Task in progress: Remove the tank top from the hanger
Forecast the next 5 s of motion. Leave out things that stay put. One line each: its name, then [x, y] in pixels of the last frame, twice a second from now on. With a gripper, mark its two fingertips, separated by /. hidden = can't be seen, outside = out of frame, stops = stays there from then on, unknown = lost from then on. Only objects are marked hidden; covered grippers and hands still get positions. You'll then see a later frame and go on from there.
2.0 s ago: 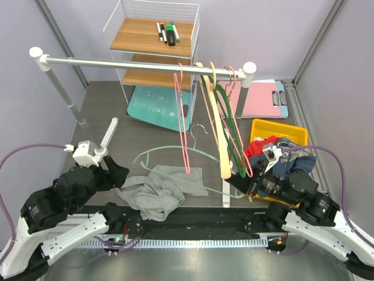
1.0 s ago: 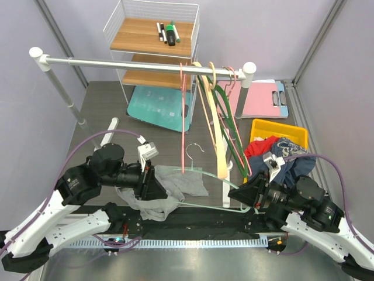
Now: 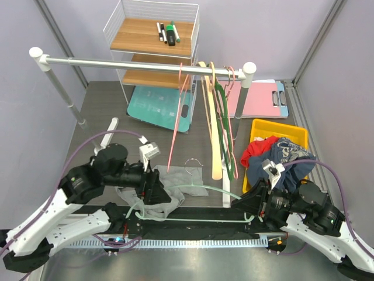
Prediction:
mint green hanger: [192, 200] [185, 200] [167, 182] [149, 165] [120, 141] [125, 119] [132, 98] [133, 99] [130, 101] [126, 104] [125, 105]
robot's left gripper: [163, 188]/[170, 199] [169, 195]/[169, 196] [159, 186]/[159, 186] [121, 169]/[122, 170] [94, 152]/[95, 153] [90, 125]/[91, 125] [103, 106]/[104, 106] [108, 108]/[109, 109] [101, 113]/[113, 118] [78, 124]/[100, 131] [96, 155]/[109, 167]
robot's right gripper: [231, 204]/[231, 203] [231, 203]/[231, 201] [227, 196]/[233, 188] [231, 192]/[239, 183] [231, 191]/[239, 183] [231, 191]/[240, 183] [232, 191]/[240, 183] [231, 192]/[239, 184] [209, 191]/[220, 184] [190, 192]/[201, 183] [171, 195]/[184, 182]

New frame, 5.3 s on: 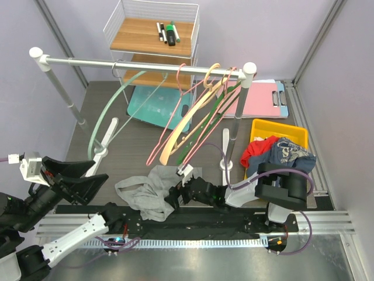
mint green hanger: [125, 106] [125, 106] [125, 106] [126, 106] [125, 105] [125, 103] [125, 102] [125, 100] stops
grey tank top: [161, 191] [181, 182] [202, 173] [229, 162] [267, 147] [281, 151] [276, 167] stops
robot's left gripper: [96, 161]/[108, 173] [93, 164]/[105, 176] [94, 164]/[107, 176] [99, 164]/[112, 175] [99, 164]/[112, 174] [99, 164]/[111, 175] [100, 164]/[112, 175] [101, 163]/[113, 174] [102, 171]/[111, 182] [148, 185]/[151, 198] [172, 197]/[171, 207]
robot's right gripper: [165, 198]/[178, 185] [171, 198]/[173, 196] [193, 180]/[194, 180] [237, 155]/[238, 155] [278, 136]/[278, 136] [316, 138]/[316, 138] [300, 142]/[318, 142] [283, 138]/[303, 137] [233, 159]/[249, 155] [216, 179]/[229, 173] [215, 180]/[229, 176]

